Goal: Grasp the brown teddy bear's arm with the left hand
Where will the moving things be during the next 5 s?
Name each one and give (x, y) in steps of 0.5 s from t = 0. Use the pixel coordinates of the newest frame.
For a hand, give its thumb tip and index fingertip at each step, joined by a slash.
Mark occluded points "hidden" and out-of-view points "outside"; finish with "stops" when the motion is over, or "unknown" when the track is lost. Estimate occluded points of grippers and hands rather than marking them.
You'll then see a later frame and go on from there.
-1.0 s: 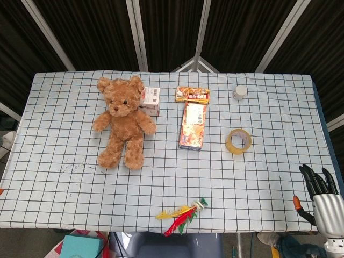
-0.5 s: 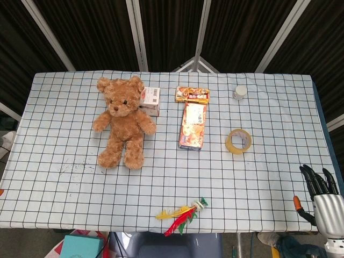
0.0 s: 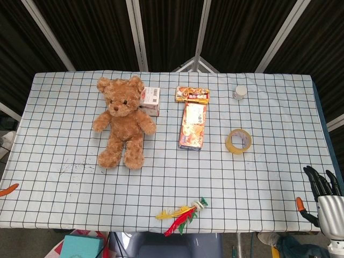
left robot hand: (18, 184)/(0, 156) (52, 157)/(39, 126) (80, 134)/(69, 112) (92, 130)/(82, 113) (111, 128)/(105, 112) (111, 126)/(105, 113) (107, 123)/(104, 113) (105, 119)/(102, 112) (105, 117)/(102, 110) (105, 120)/(102, 113) (106, 121)/(104, 114)
right robot hand: (298, 197)/(304, 168) (300, 196)/(307, 167) (306, 196)/(314, 166) (306, 195)/(313, 165) (309, 195)/(317, 165) stops

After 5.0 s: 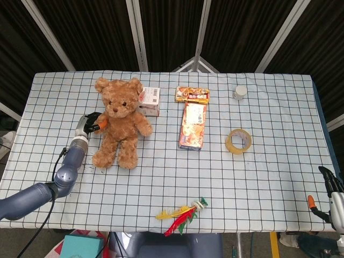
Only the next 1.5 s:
left robot hand: (106, 121)/(104, 114) (110, 118)/(107, 111) (112, 123)/(103, 107) (72, 143)/(56, 115)

